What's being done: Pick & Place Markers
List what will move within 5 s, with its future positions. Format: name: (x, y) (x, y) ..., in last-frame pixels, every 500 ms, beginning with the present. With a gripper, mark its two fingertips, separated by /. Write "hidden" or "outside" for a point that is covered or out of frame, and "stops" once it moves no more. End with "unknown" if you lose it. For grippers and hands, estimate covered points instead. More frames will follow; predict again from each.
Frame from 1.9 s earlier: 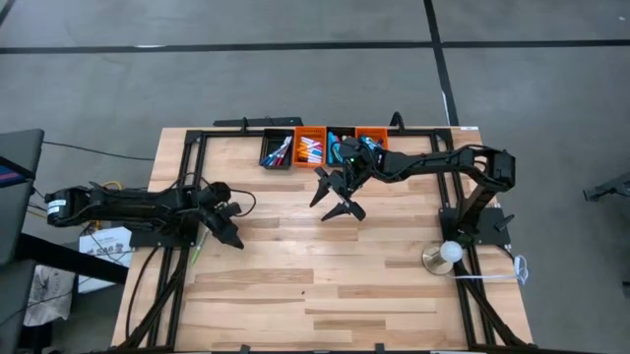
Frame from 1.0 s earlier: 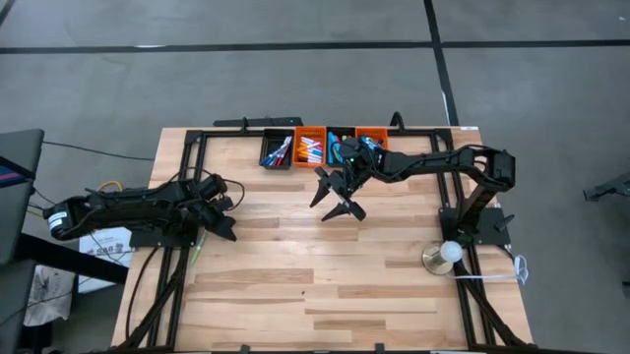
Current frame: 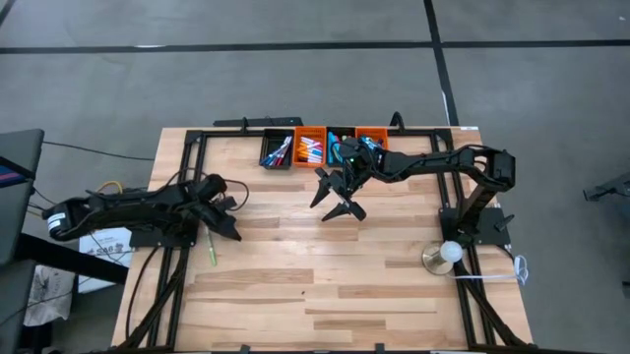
light green marker: (211, 247) (218, 243) hidden (236, 236) (244, 230) (253, 224) (261, 218) (267, 212) (272, 207) (276, 200) (276, 181)
robot's left gripper: (236, 239)/(240, 241) (237, 251)/(241, 253) (255, 242)/(246, 249) (255, 214)/(247, 224) (273, 224)/(268, 238) (261, 208)/(259, 223) (261, 216)/(257, 229) (266, 200)/(262, 212) (271, 198)/(267, 208) (271, 203)/(270, 204) (272, 205)/(272, 206)
robot's right gripper: (321, 221)/(311, 208) (321, 221)/(311, 208) (321, 221)/(311, 209) (322, 230)/(311, 218) (323, 235)/(312, 223) (323, 228)/(315, 215) (324, 221)/(316, 209) (325, 220)/(318, 209) (329, 223)/(321, 211) stops

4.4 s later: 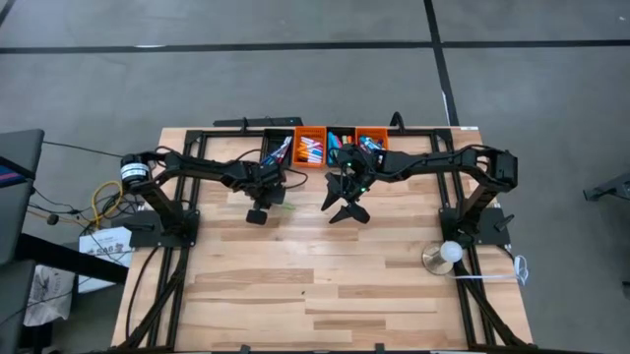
light green marker: (276, 204) (276, 185) (276, 166) (277, 147) stops
robot's left gripper: (271, 203)/(270, 205) (271, 205)/(271, 206) (275, 198)/(275, 200) (270, 151)/(271, 153) (273, 149)/(275, 151) (273, 148)/(277, 153) (273, 141)/(278, 148) (259, 172)/(261, 180) (252, 192)/(254, 199) (254, 200)/(255, 208) (254, 200)/(255, 208)
robot's right gripper: (329, 223)/(322, 212) (329, 224)/(322, 212) (330, 224)/(322, 213) (330, 224)/(322, 213) (330, 224)/(322, 213) (330, 224)/(322, 213) (327, 220)/(320, 209) (331, 213)/(323, 198) (372, 196)/(369, 179) (405, 205)/(401, 187) (404, 202)/(402, 186)

